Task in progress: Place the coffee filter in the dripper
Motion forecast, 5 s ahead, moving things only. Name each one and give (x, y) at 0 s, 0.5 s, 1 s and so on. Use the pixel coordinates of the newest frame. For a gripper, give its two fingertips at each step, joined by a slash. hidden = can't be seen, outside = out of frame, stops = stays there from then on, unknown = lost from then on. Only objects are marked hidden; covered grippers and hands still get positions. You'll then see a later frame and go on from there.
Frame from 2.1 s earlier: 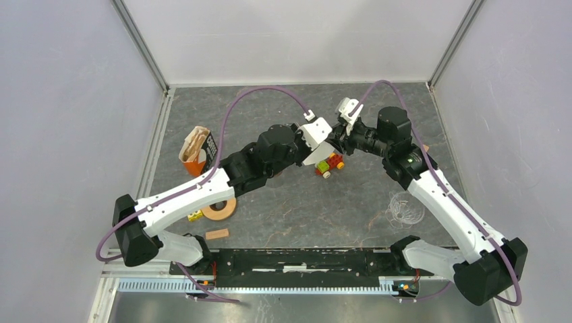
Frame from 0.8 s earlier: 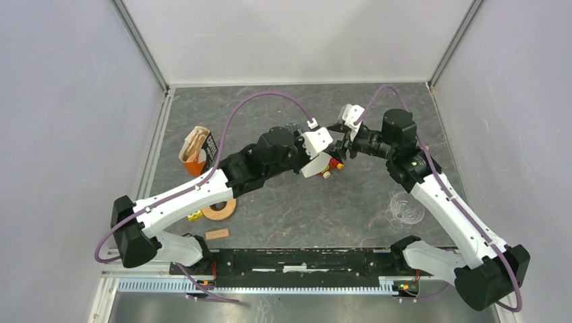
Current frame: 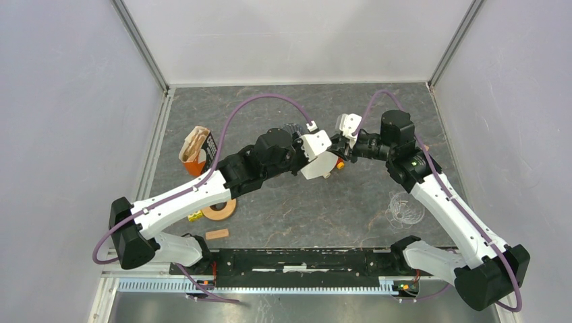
white paper coffee filter: (318, 163) (317, 162) (317, 161) (317, 161) (317, 159) (317, 159) (319, 160) (316, 158) (305, 147) (288, 140) (274, 143)
robot's left gripper: (313, 151)/(313, 151) (311, 147)/(311, 147) (308, 139)/(315, 150) (309, 146)/(312, 151) (313, 147)/(313, 147) (313, 148)/(313, 148) (315, 150)/(315, 150) (313, 147)/(313, 147) (301, 140)/(301, 140) (277, 131)/(277, 131) (271, 142)/(271, 142)
robot's right gripper: (322, 146)/(323, 142) (322, 142)/(322, 142) (322, 141)/(322, 141) (322, 140)/(322, 140) (322, 140)/(323, 138) (321, 145)/(325, 136) (323, 143)/(323, 141) (323, 142)/(324, 141) (320, 154)/(330, 129) (319, 161)/(323, 130) (294, 165)/(293, 134)

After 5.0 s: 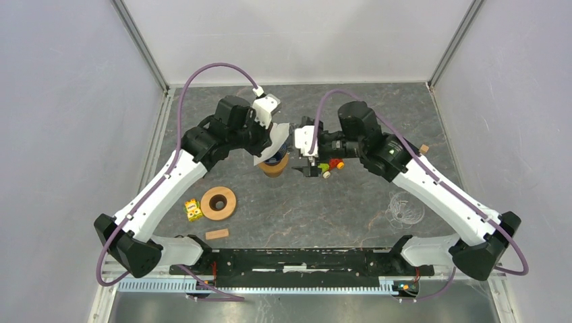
robot's left gripper: (271, 143)/(271, 143) (269, 144)/(269, 144) (271, 146)/(271, 146) (271, 148)/(271, 148) (271, 148)/(271, 148) (268, 146)/(271, 148) (257, 138)/(271, 148) (253, 137)/(269, 149) stops
robot's right gripper: (292, 166)/(291, 135) (281, 173)/(276, 144) (280, 169)/(274, 141) (283, 167)/(276, 141) (282, 172)/(274, 148) (283, 177)/(275, 157) (282, 178)/(275, 159) (281, 177)/(273, 158) (281, 179)/(274, 160) (282, 180)/(273, 160) (281, 178)/(273, 155)

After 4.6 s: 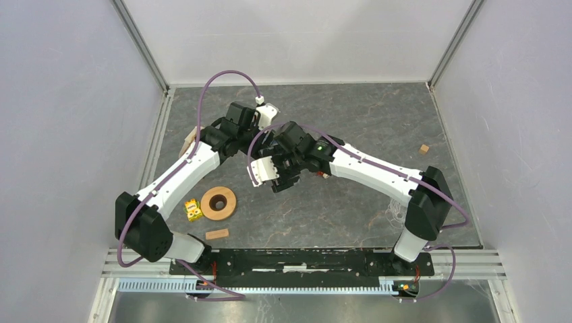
robot's right gripper: (281, 180)/(273, 158) (281, 175)/(274, 152) (281, 171)/(275, 146) (282, 176)/(275, 151) (283, 181)/(276, 158) (281, 182)/(274, 159) (281, 179)/(274, 153) (286, 168)/(282, 140) (285, 170)/(281, 142) (285, 172)/(280, 145) (286, 177)/(281, 150)

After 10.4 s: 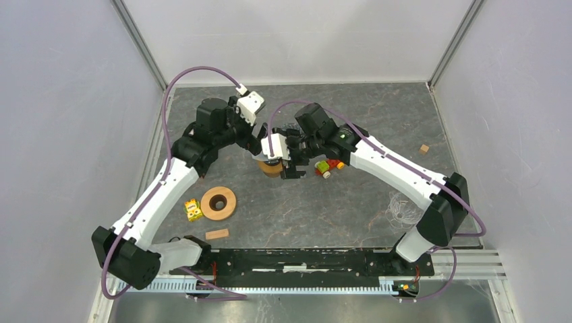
clear glass dripper: (406, 209) (406, 209) (406, 209) (406, 209) (406, 209) (406, 209) (406, 209) (386, 199) (369, 192) (360, 191) (350, 190)
robot's left gripper: (250, 120)/(270, 138) (242, 110)/(266, 122) (240, 105)/(265, 115) (243, 104)/(267, 113) (235, 109)/(260, 119) (222, 119)/(247, 130) (225, 124)/(249, 134) (225, 124)/(249, 135) (226, 121)/(250, 131) (226, 118)/(250, 128) (203, 127)/(227, 133)
robot's right gripper: (283, 174)/(277, 147) (300, 150)/(304, 120) (333, 134)/(349, 114) (309, 127)/(323, 116) (312, 138)/(326, 126) (398, 167)/(417, 151) (407, 206)/(420, 193) (403, 194)/(403, 194) (359, 180)/(359, 180) (345, 165)/(351, 153) (327, 132)/(337, 117)

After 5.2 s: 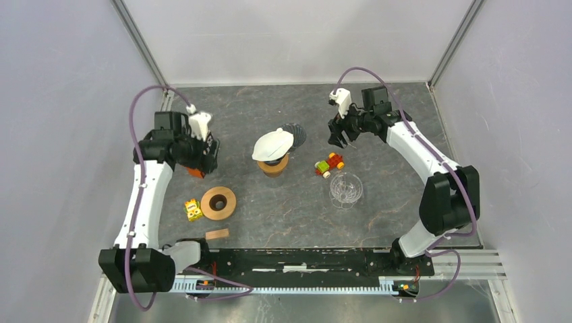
wooden ring: (218, 203) (218, 203) (218, 203) (219, 203) (216, 193) (295, 151) (335, 163) (350, 164) (362, 174) (353, 179) (338, 180)
robot's left gripper: (194, 157)/(216, 165) (198, 189)/(215, 200) (203, 189)/(216, 199) (208, 194)/(216, 200) (208, 176)/(214, 186) (288, 132)/(293, 144) (338, 152)/(343, 162) (345, 148)/(350, 158) (354, 147)/(360, 159) (341, 165)/(346, 178) (331, 162)/(336, 174)
robot's right gripper: (329, 141)/(339, 127) (331, 145)/(341, 131) (331, 147)/(341, 133) (333, 149)/(342, 135) (342, 154)/(352, 139) (369, 150)/(384, 138) (392, 152)/(411, 143) (388, 157)/(405, 148) (385, 159)/(402, 149) (382, 160)/(399, 151) (382, 162)/(398, 153)

